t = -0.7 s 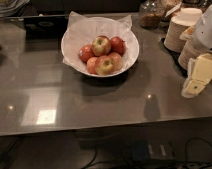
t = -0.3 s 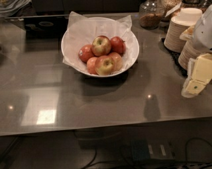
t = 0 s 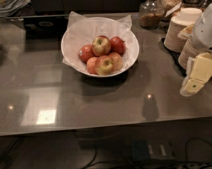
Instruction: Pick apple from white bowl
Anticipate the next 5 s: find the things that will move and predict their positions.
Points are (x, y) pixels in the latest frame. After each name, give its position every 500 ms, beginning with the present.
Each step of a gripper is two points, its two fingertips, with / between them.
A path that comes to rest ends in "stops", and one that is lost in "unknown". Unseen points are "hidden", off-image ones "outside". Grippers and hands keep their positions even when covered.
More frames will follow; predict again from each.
robot gripper: (185, 93)/(179, 36) (169, 84)/(162, 29) (153, 75)/(145, 23) (142, 68)/(133, 18) (138, 67)/(131, 17) (131, 64)/(125, 14) (124, 58)/(120, 15) (119, 52)/(116, 18) (116, 49)/(114, 19) (114, 49)/(110, 20) (109, 49)/(105, 22)

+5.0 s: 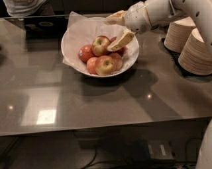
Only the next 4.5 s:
red-yellow apple: (101, 46) (101, 46) (101, 46) (101, 46) (101, 46) (101, 46) (101, 46) (101, 44) (102, 40) (104, 37)
robot gripper: (109, 49)/(105, 22) (107, 50)/(101, 24) (105, 51)/(97, 26) (103, 53)/(97, 30) (101, 56)/(96, 34) (100, 57)/(95, 38) (100, 56)/(95, 40) (100, 55)/(95, 39) (101, 52)/(96, 34) (103, 49)/(98, 30)

